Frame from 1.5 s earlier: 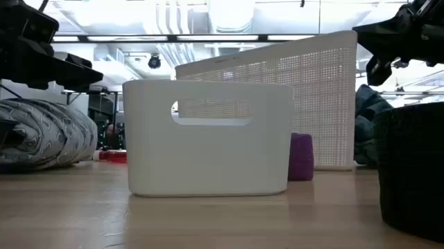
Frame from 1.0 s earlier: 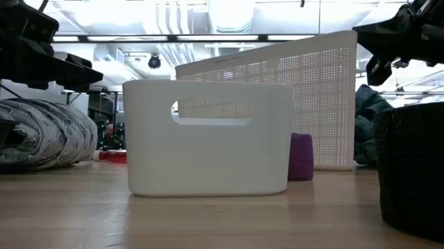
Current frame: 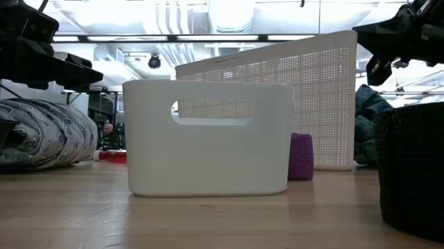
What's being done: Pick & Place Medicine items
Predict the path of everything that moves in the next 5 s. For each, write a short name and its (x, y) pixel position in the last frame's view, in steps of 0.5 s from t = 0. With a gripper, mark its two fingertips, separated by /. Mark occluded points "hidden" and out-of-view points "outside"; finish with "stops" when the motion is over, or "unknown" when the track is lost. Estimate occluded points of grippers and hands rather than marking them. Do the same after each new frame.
robot's right gripper: (351, 31)/(349, 33) (351, 31)/(349, 33) (351, 31)/(349, 33) (352, 25)/(351, 27) outside outside (289, 15)/(287, 16) (287, 14)/(280, 25) (287, 78)/(278, 86) (290, 118)/(285, 120) (290, 138)/(284, 136)

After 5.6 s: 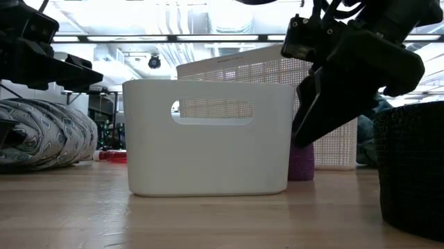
purple bandage roll: (293, 157) (294, 157) (292, 141) (287, 64) hidden hidden (83, 21) (55, 48) (24, 110) (10, 156) (10, 167)
robot's left gripper: (101, 77)/(81, 73) (101, 77)/(81, 73) (101, 77)/(81, 73) (101, 77)/(81, 73) (101, 77)/(81, 73) (101, 77)/(81, 73) (101, 78)/(81, 74) (101, 81)/(81, 78) (101, 85)/(81, 82) stops
robot's right gripper: (293, 147)/(286, 145) (293, 153)/(288, 150) (293, 141)/(288, 140) (289, 43)/(282, 59) outside outside outside outside/(69, 32) outside/(47, 98) outside/(49, 129) outside/(60, 132)

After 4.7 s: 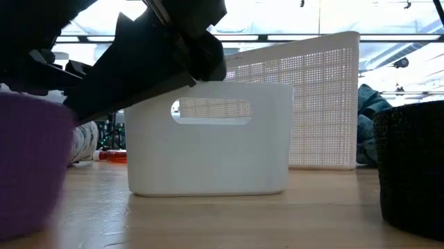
beige mesh basket: (271, 104) (271, 104) (271, 104) (271, 104) (271, 104) (271, 104) (271, 104) (271, 104) (275, 105) (280, 107) (280, 107)
robot's right gripper: outside/(55, 132) outside/(69, 104) outside outside outside outside outside outside/(264, 0) (257, 7)/(266, 28) (259, 13)/(272, 20) (259, 14)/(272, 20)

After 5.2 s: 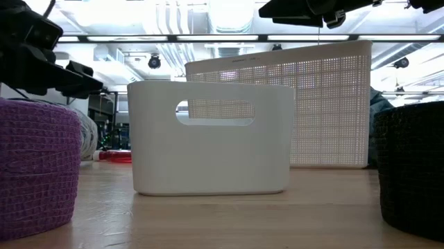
purple bandage roll: (9, 169) (9, 169) (9, 169) (9, 169) (9, 169) (9, 169) (9, 169) (9, 169) (13, 168) (18, 168) (24, 167)
robot's left gripper: (101, 85)/(81, 81) (96, 50)/(74, 37) (100, 11)/outside outside (70, 20)/outside (74, 61)/outside (79, 112)/outside (86, 137)/outside (85, 157)/outside (75, 155)/outside (70, 155)/outside

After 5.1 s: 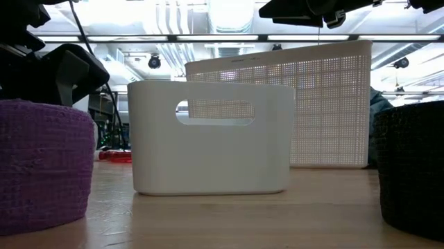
purple bandage roll: (25, 167) (8, 111) (1, 28) hidden hidden hidden hidden hidden hidden hidden hidden
robot's left gripper: (68, 153)/outside (51, 116)/outside (31, 39)/outside outside outside outside outside outside outside (70, 13)/outside (170, 43)/(160, 27)

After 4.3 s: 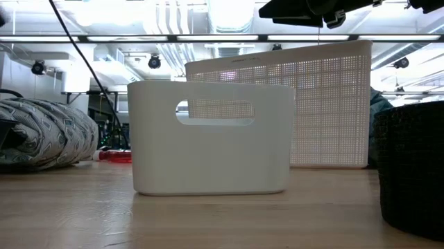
robot's left gripper: (6, 22)/outside (149, 35)/(131, 19) (167, 5)/outside outside outside outside outside outside outside (136, 4)/outside (135, 7)/outside
robot's right gripper: (259, 14)/(272, 20) (259, 14)/(272, 20) (259, 14)/(272, 20) (259, 14)/(272, 20) (259, 14)/(272, 20) (259, 14)/(272, 20) (259, 12)/(272, 21) outside outside (397, 21)/(413, 52) (396, 54)/outside

